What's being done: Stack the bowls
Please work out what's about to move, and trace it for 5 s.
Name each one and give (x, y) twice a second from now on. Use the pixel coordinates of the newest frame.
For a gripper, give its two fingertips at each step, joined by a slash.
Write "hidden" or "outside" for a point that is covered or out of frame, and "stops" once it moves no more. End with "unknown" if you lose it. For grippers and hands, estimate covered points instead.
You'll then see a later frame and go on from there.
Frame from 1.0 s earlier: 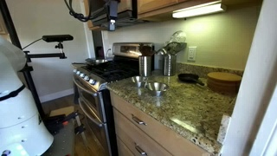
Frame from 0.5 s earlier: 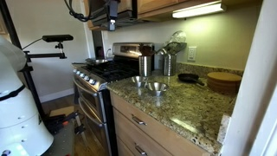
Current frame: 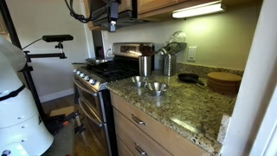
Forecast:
gripper: (114, 32)/(112, 32) (122, 47)/(120, 44) (126, 61)/(123, 55) (129, 72)/(126, 66) (133, 78)/(130, 72) (138, 82)/(134, 77) (143, 84)/(140, 79) (144, 87)/(141, 82) (144, 88)/(143, 84) (144, 86)/(144, 85) (147, 83)/(147, 83)

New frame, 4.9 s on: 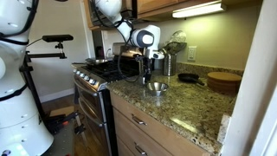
small steel bowl: (143, 80) (145, 79) (147, 78) (148, 76) (151, 74) (153, 75) (151, 79) (152, 81) (152, 83) (151, 82) (150, 83)
gripper: (146, 84)/(146, 83) (150, 83)/(150, 82) (152, 81)/(152, 81) (153, 79)/(153, 79) (156, 74)/(156, 74) (156, 75)/(156, 75) (151, 82)/(151, 81) (152, 84)/(152, 84) (152, 84)/(152, 84) (150, 83)/(150, 83) (148, 85)/(148, 85)

